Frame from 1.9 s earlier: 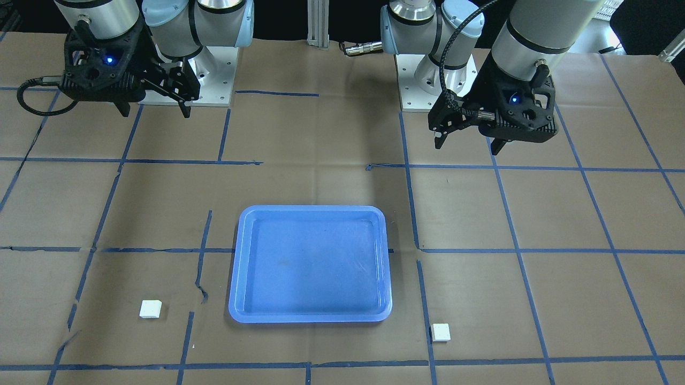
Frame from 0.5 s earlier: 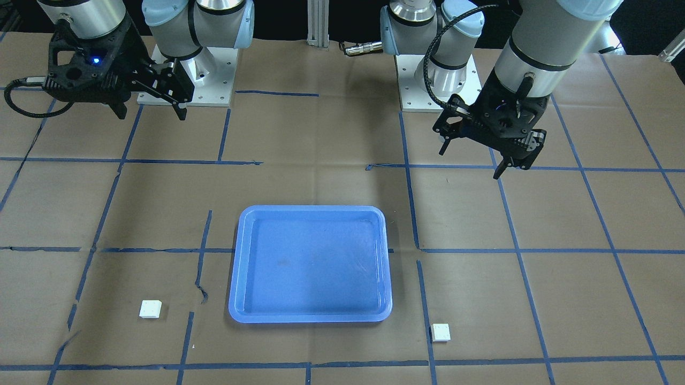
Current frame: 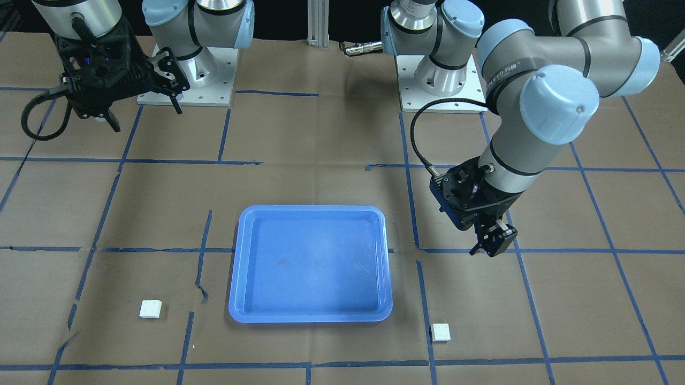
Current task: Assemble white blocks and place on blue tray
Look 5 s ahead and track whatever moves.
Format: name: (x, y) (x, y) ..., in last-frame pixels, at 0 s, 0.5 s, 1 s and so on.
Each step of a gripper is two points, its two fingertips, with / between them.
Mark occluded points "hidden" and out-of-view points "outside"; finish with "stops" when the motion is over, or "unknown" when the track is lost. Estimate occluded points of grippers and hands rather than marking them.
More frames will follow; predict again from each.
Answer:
small white block: (151, 309) (151, 309) (151, 309) (151, 309) (151, 309) (151, 309) (151, 309) (151, 309) (150, 308) (149, 306) (159, 294)
small white block: (440, 333) (440, 333) (440, 333) (440, 333) (440, 333) (438, 323) (435, 314) (360, 270) (340, 261) (327, 255) (322, 252)
robot's left gripper: (477, 241)/(448, 203) (461, 281)/(446, 240) (455, 313)/(446, 272) (451, 331)/(444, 290) (447, 336)/(440, 297) (447, 326)/(444, 310) (439, 309)/(436, 293) (372, 275)/(370, 259) (334, 255)/(331, 241) (329, 254)/(328, 241) (329, 258)/(327, 236)
robot's right gripper: (177, 114)/(121, 130) (152, 141)/(112, 179) (109, 181)/(87, 229) (116, 228)/(103, 278) (125, 257)/(116, 305) (137, 273)/(129, 318) (142, 282)/(136, 326) (154, 277)/(149, 318) (154, 282)/(150, 318) (153, 295)/(150, 314) (144, 297)/(141, 314)

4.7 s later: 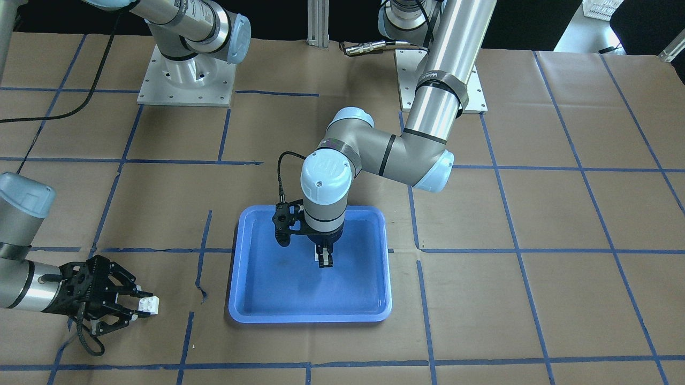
small white block: (149, 306) (166, 286) (183, 265) (218, 251) (275, 252) (294, 254) (304, 254) stops
robot's left gripper: (329, 255)/(328, 240) (329, 261)/(327, 229) (347, 226)/(342, 191) (385, 173)/(371, 131) (413, 156)/(386, 117) (430, 157)/(390, 124) (463, 136)/(412, 113) (476, 111)/(421, 101) (481, 120)/(424, 114) stops
robot's right gripper: (150, 298)/(148, 314) (143, 289)/(139, 305) (169, 249)/(165, 265) (231, 242)/(228, 258) (281, 244)/(278, 258) (301, 247)/(299, 261) (308, 246)/(307, 260) stops

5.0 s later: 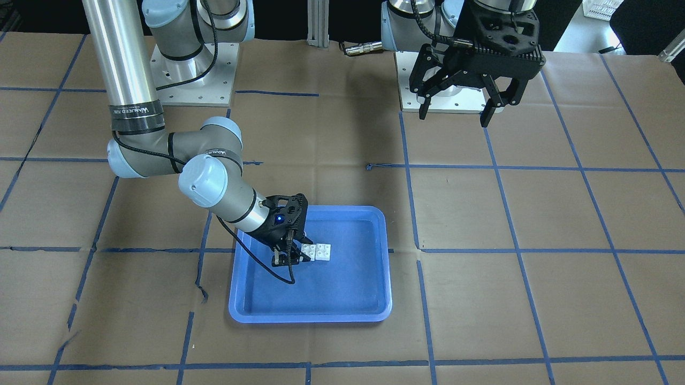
robot's right gripper: (310, 244)/(308, 259) (310, 244)/(308, 260) (310, 238)/(304, 267) (298, 231)/(284, 268) (272, 217)/(240, 250) (226, 184)/(175, 201) (194, 146)/(137, 154) (181, 138)/(125, 140) (184, 133)/(129, 133) (187, 130)/(133, 128) (188, 131)/(134, 129)

